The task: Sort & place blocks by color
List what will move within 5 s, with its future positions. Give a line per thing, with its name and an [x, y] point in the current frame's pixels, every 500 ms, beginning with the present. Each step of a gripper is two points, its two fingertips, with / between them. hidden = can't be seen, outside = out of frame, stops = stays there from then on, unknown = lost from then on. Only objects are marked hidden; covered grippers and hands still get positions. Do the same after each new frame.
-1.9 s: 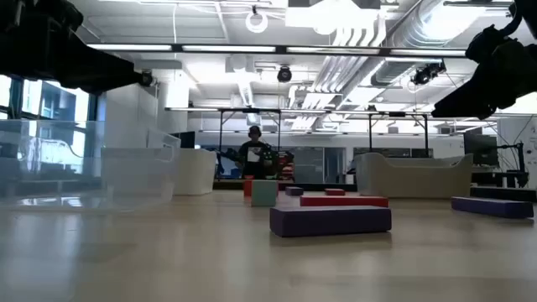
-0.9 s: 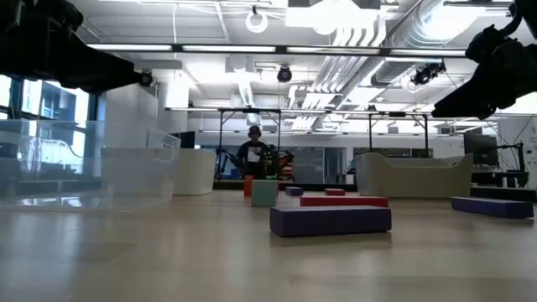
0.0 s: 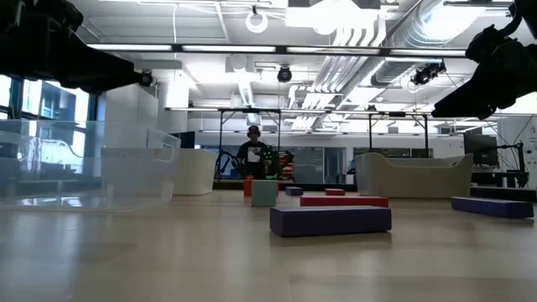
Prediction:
robot's left gripper: [144, 78]/[134, 69] [144, 78]/[134, 69] [144, 78]/[134, 69] [144, 78]/[134, 69] [144, 78]/[134, 69] [144, 78]/[134, 69] [144, 78]/[134, 69] [143, 80]/[134, 65] [144, 71]/[137, 40] [141, 56]/[139, 23] [133, 32]/outside
robot's right gripper: [434, 111]/[431, 117] [434, 111]/[431, 117] [434, 111]/[431, 117] [434, 111]/[431, 117] [434, 111]/[431, 117] [434, 111]/[431, 117] [433, 112]/[431, 118] [419, 78]/[420, 92] [416, 54]/[417, 72] [421, 20]/[419, 39] [431, 0]/[428, 20]

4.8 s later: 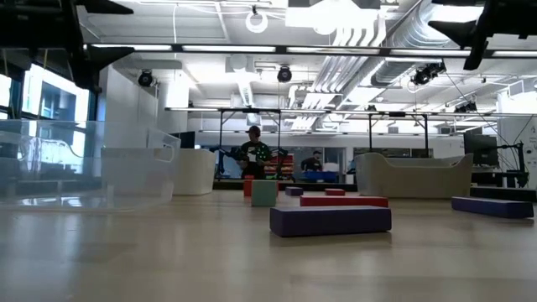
robot's left gripper: [135, 45]/[133, 10] [133, 14]/outside [139, 9]/outside [145, 35]/[150, 10] stops
robot's right gripper: [429, 3]/[426, 23] outside/[429, 16] outside/[421, 13] [433, 53]/[445, 67] [473, 66]/[482, 81] [493, 99]/[497, 111] [528, 134]/[521, 139] outside/[534, 160] outside outside outside

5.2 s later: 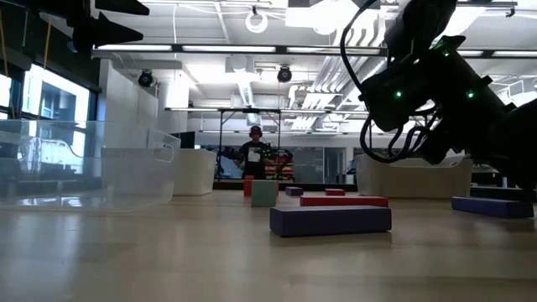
green cube block: hidden hidden hidden [521, 163] [443, 132] [378, 110] [403, 141] [425, 163] hidden hidden hidden
robot's left gripper: [145, 36]/[151, 14] [145, 36]/[151, 14] [145, 36]/[151, 14] [145, 36]/[151, 14] [146, 35]/[150, 14] [146, 35]/[150, 14] [145, 36]/[151, 14] [143, 38]/[151, 17] [143, 38]/[151, 17] [144, 37]/[150, 18] [144, 14]/outside
robot's right gripper: outside outside outside [525, 161]/[521, 159] [414, 119]/[421, 120] [373, 111]/[382, 113] [397, 141]/[405, 141] [420, 171]/[429, 170] [422, 178]/[432, 178] [416, 178]/[430, 178] [397, 163]/[412, 165]

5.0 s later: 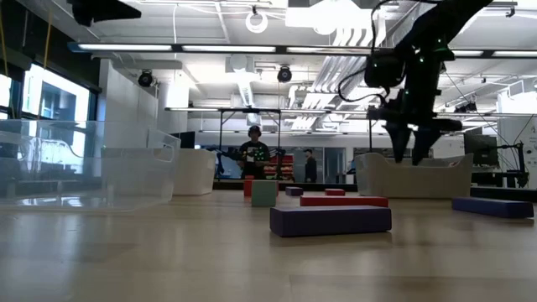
clear plastic bin: [84, 165] [84, 165] [84, 165] [84, 165] [84, 165] [84, 165] [84, 165] [84, 165] [87, 151] [89, 144] [89, 144]
robot's left gripper: [144, 14]/outside [143, 23]/[130, 4] [120, 54]/[88, 25] [72, 71]/[18, 30] outside outside outside outside outside outside outside
robot's right gripper: [397, 163]/[412, 165] [370, 131]/[383, 135] [364, 126]/[377, 129] [363, 126]/[376, 129] [363, 126]/[375, 129] [360, 124]/[372, 128] [360, 124]/[372, 128] [360, 124]/[372, 128] [360, 124]/[372, 128] [359, 124]/[371, 128] [348, 113]/[359, 118]

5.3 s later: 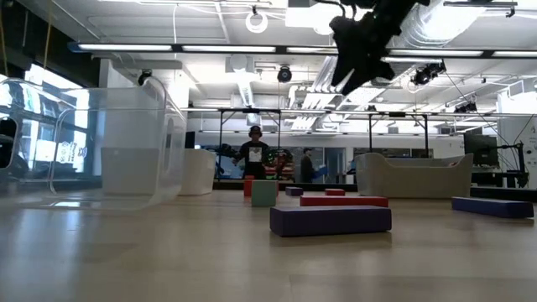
long dark blue block: hidden [16, 120] [47, 129] [74, 126] [100, 117] [114, 127] [128, 134] [131, 141] [126, 162] [120, 186] [109, 192]
clear plastic bin: [89, 144] [89, 144] [89, 144] [91, 144] [105, 146] [134, 168] [133, 169] [133, 169] [133, 169] [133, 169] [125, 168]
robot's left gripper: outside [4, 133]/outside [54, 134]/[47, 134] [74, 131]/[70, 132] [103, 121]/[102, 122] [110, 135]/[108, 137] [128, 136]/[127, 139] [132, 144]/[130, 145] [129, 148]/[126, 148] [132, 147]/[129, 145] [120, 146]/[116, 142]
robot's right gripper: [332, 87]/[341, 95] [327, 75]/[336, 84] stops

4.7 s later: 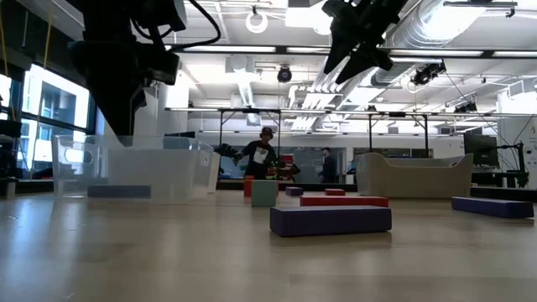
long dark blue block: [119, 191] [102, 193] [91, 194] stops
clear plastic bin: [133, 169] [119, 168] [110, 168] stops
long red block: [344, 203] [344, 203] [344, 203] [344, 203] [344, 203] [344, 203] [344, 203] [344, 203] [334, 192] [321, 178] [308, 164]
robot's left gripper: [129, 147]/[126, 144] [108, 144]/[103, 139] [113, 139]/[109, 134] [185, 89]/[187, 84] [192, 98]/[196, 96] [190, 103]/[193, 103] [190, 106]/[194, 103] [191, 105]/[195, 101] [191, 105]/[195, 102] [191, 105]/[195, 102] [193, 103]/[199, 94]
robot's right gripper: [325, 75]/[335, 84] [325, 75]/[335, 84] [325, 75]/[335, 84] [324, 72]/[335, 83] [328, 70]/[341, 82] [339, 73]/[350, 86] [343, 100]/[349, 114] [363, 163]/[357, 166] [364, 199]/[357, 196] [370, 212]/[365, 210] [342, 181]/[341, 181]

